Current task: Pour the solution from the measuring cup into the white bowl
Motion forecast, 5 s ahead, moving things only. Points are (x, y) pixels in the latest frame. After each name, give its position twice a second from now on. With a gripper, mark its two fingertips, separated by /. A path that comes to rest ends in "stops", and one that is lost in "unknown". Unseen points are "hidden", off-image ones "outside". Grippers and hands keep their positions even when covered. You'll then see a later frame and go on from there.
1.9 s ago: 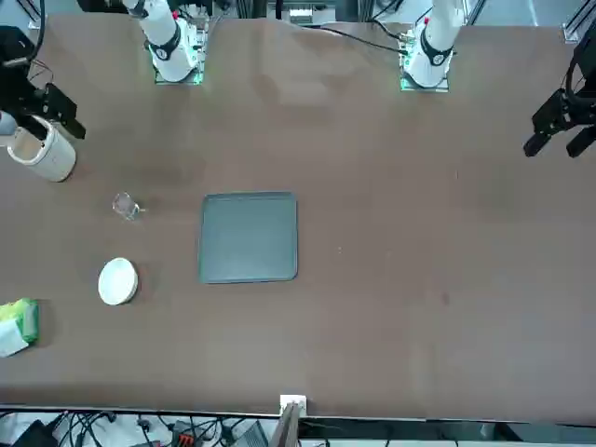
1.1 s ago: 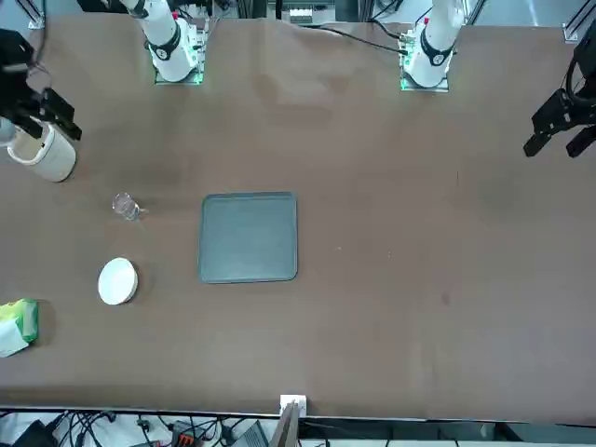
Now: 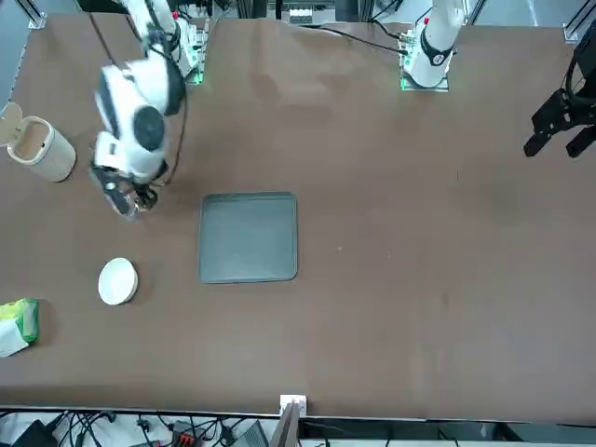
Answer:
clear measuring cup: (126, 207) (126, 207) (126, 207) (126, 207) (126, 207) (125, 207) (124, 207) (121, 212) (114, 229) (107, 246) hidden
left gripper: (126, 199)/(149, 204) (134, 208)/(149, 195) (132, 215)/(144, 192) (126, 217)/(135, 192) (121, 217)/(131, 191) (120, 217)/(130, 192) (119, 216)/(128, 193) (117, 221)/(126, 198) (110, 239)/(117, 218) (103, 257)/(109, 237) (105, 266)/(116, 252)

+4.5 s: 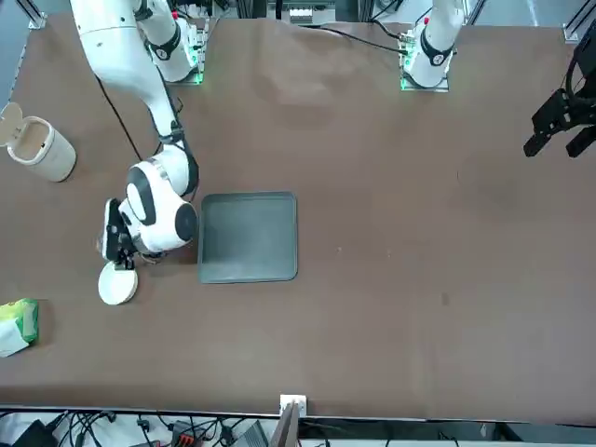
clear measuring cup: (107, 246) hidden hidden hidden (126, 272) (124, 269) (121, 262) (115, 254) (112, 253) stops
left gripper: (103, 257)/(109, 237) (105, 266)/(116, 252) (106, 275)/(123, 267) (109, 283)/(129, 277) (115, 284)/(131, 271) (120, 283)/(128, 262) (123, 278)/(122, 251) (119, 272)/(118, 245) (115, 271)/(115, 244) (112, 271)/(110, 244) (112, 270)/(110, 243)

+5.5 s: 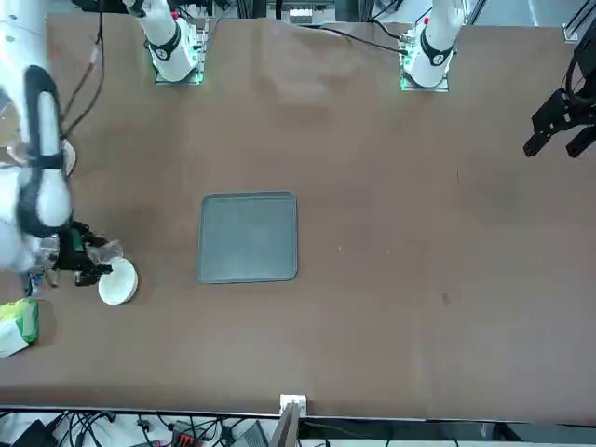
clear measuring cup: (107, 252) hidden hidden (144, 188) (141, 190) (136, 193) (132, 197) stops
left gripper: (112, 269)/(109, 243) (126, 258)/(139, 239) (133, 206)/(141, 186) (140, 195)/(147, 170) (137, 199)/(143, 173) (131, 202)/(139, 177) (127, 205)/(135, 181) (126, 208)/(134, 184) (128, 215)/(137, 183) (139, 217)/(148, 185) (143, 215)/(152, 186)

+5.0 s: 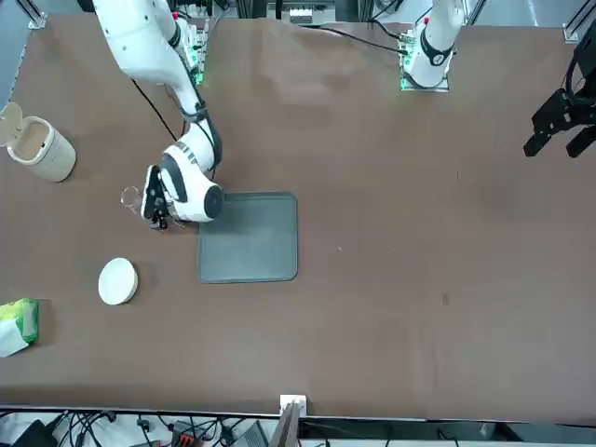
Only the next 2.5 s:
left gripper: (143, 215)/(152, 186) (144, 214)/(159, 193) (121, 219)/(148, 215) (92, 219)/(126, 222) (65, 202)/(100, 202) (45, 172)/(83, 172)

